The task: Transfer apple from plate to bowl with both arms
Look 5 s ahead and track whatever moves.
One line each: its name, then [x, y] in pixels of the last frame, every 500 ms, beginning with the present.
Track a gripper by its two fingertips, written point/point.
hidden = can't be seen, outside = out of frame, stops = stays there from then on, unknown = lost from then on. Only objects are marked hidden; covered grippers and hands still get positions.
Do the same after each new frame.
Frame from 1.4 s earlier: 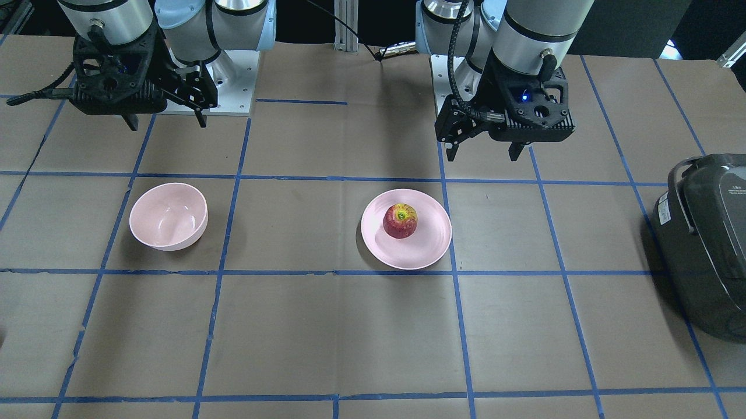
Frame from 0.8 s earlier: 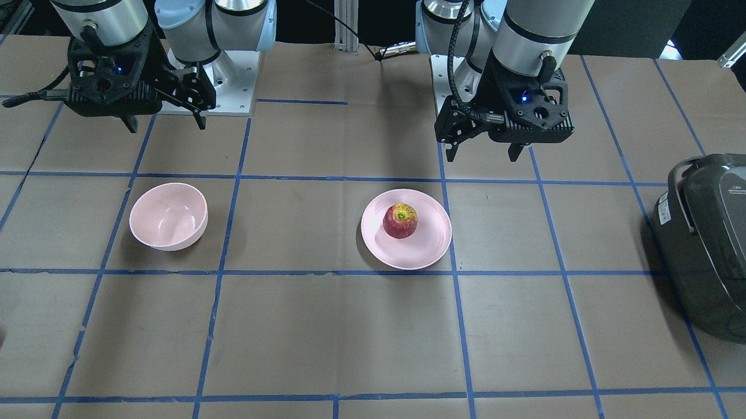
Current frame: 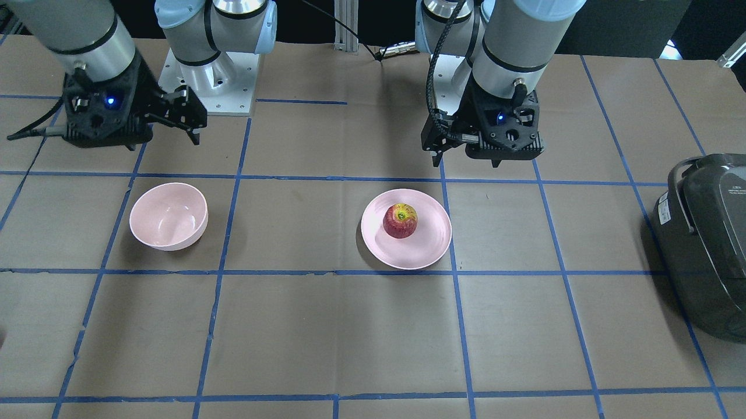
red apple: [400, 221] [400, 221] [400, 221] [400, 221] hidden hidden hidden [403, 190] [370, 194] [320, 201] [291, 208]
pink bowl: [168, 216] [168, 216] [168, 216] [170, 217] [183, 218] [209, 220] [239, 221] [269, 222] [279, 222] stops
robot's left gripper: [491, 163]/[438, 163] [462, 181]/[415, 179] [441, 201]/[398, 197] [427, 226]/[387, 214] [419, 236]/[383, 221] [415, 232]/[381, 217] [409, 229]/[382, 217] [417, 203]/[386, 196] [411, 184]/[378, 185] [347, 195]/[312, 198] [301, 209]/[267, 211]
robot's right gripper: [194, 139]/[136, 144] [133, 169]/[82, 173] [154, 204]/[111, 207] [164, 209]/[134, 211] [157, 216]/[155, 216] [188, 221]/[186, 221] [243, 215]/[241, 215] [254, 214]/[241, 215] [233, 220]/[193, 223] [132, 196]/[84, 197] [75, 131]/[15, 130]

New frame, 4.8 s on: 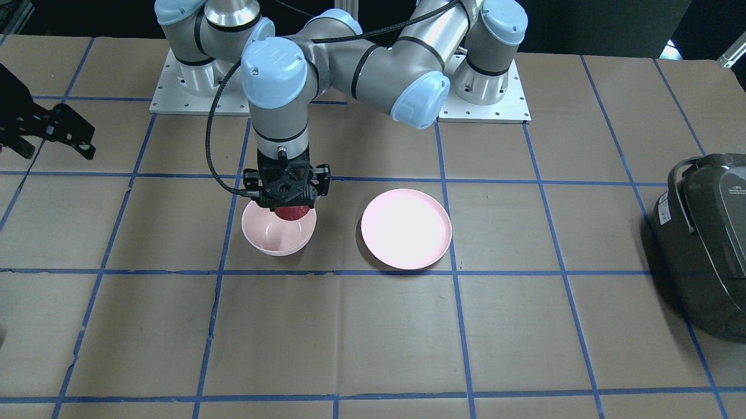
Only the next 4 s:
red apple: [291, 205] [291, 212] [291, 220] stops
robot's left gripper: [310, 205]/[275, 208] [300, 213]/[267, 216] [302, 221]/[271, 224] [309, 221]/[266, 223] [339, 215]/[290, 220] [423, 196]/[370, 198] [487, 145]/[432, 148] [495, 144]/[438, 145] [499, 163]/[442, 160]
robot's right gripper: [91, 155]/[35, 154] [87, 126]/[28, 127] [96, 130]/[38, 132] [96, 130]/[38, 132] [114, 128]/[56, 130] [176, 122]/[118, 125] [205, 119]/[147, 120] [217, 117]/[160, 118] [217, 118]/[160, 118]

